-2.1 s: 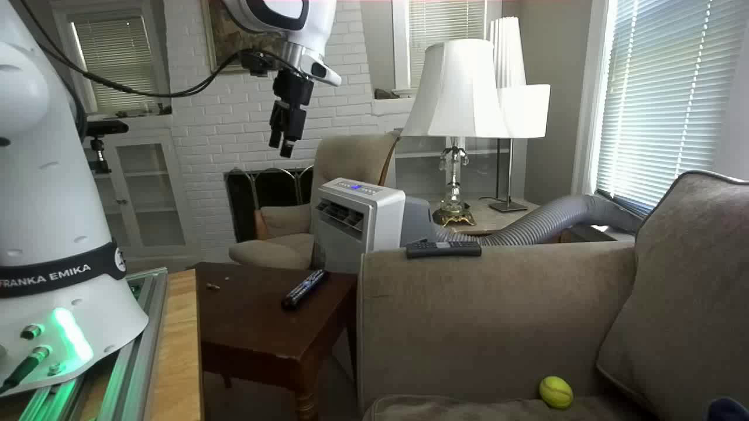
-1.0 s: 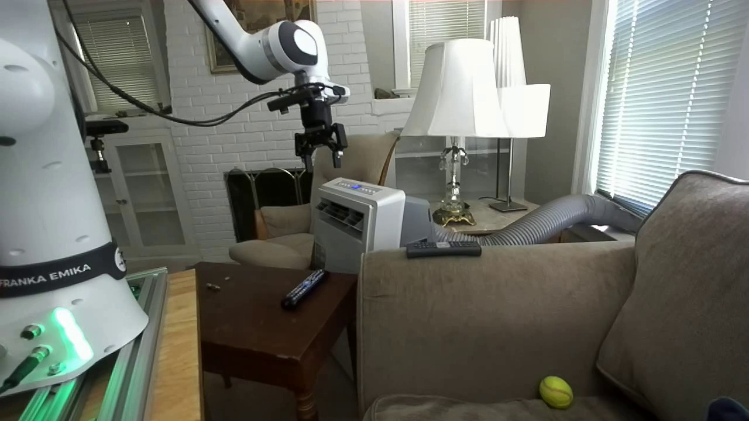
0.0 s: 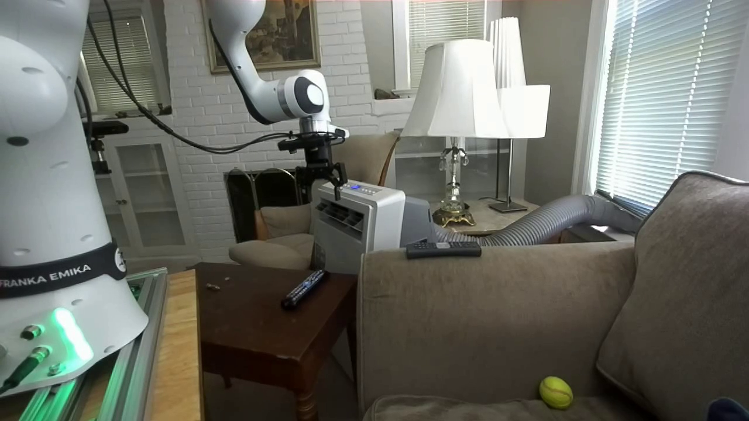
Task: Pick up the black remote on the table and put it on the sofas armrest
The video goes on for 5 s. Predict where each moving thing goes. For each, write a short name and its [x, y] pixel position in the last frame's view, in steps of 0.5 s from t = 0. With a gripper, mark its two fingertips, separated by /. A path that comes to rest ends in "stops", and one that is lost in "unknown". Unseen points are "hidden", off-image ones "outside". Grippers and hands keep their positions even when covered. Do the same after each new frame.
black remote control: [304, 289] [304, 289] [304, 289] [305, 288] [306, 288] [306, 283] [304, 261] [307, 235] [318, 204] [356, 181] [444, 151]
gripper: [338, 200]/[312, 201] [334, 220]/[308, 220] [323, 272]/[297, 269] [318, 290]/[294, 290] [318, 287]/[304, 288] [321, 285]/[309, 285] [312, 272]/[298, 272] [324, 235]/[308, 236] [339, 202]/[321, 204] [377, 184]/[360, 187] [473, 147]/[452, 154]

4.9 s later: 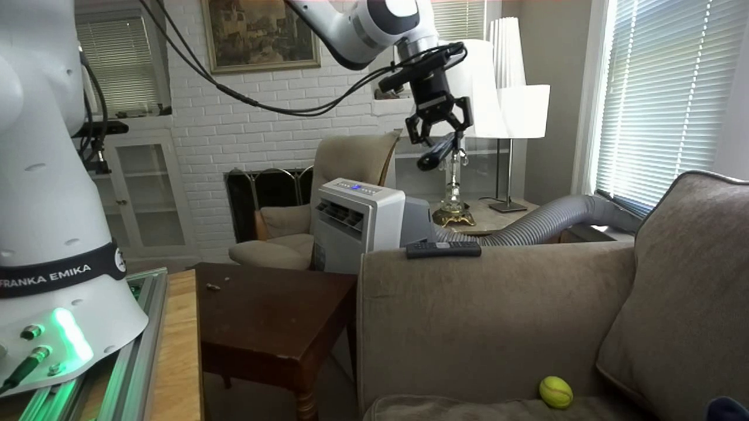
black remote control: [439, 151] [481, 151] [483, 157] [534, 152] [528, 160] [512, 179] [507, 194] [501, 208] [497, 219] [499, 226] [500, 233]
gripper: [461, 150]/[441, 156] [504, 149]/[483, 156] [504, 154]/[482, 160] [548, 153]/[524, 161] [534, 158]/[515, 166] [516, 181]/[498, 187] [515, 194]/[497, 200] [511, 208]/[492, 212] [508, 220]/[489, 223] [511, 220]/[492, 223] [515, 228]/[497, 234]

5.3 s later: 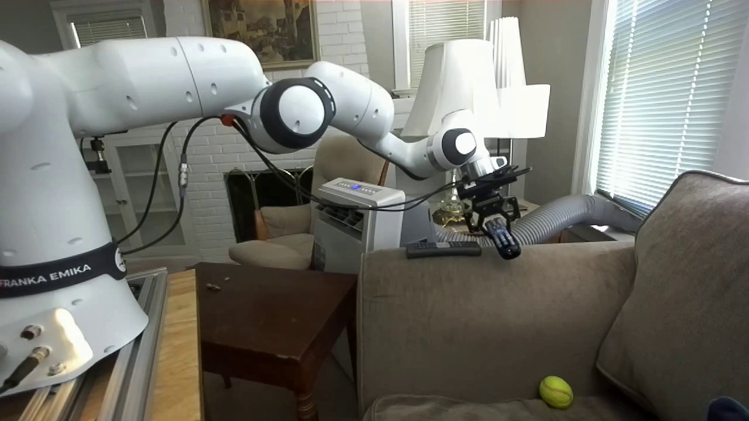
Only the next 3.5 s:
gripper: [510, 236]/[493, 241] [509, 237]/[492, 243] [509, 239]/[492, 245] [507, 242]/[491, 248] [512, 239]/[487, 248] [519, 211]/[488, 223] [499, 150]/[466, 159] [485, 118]/[453, 127]

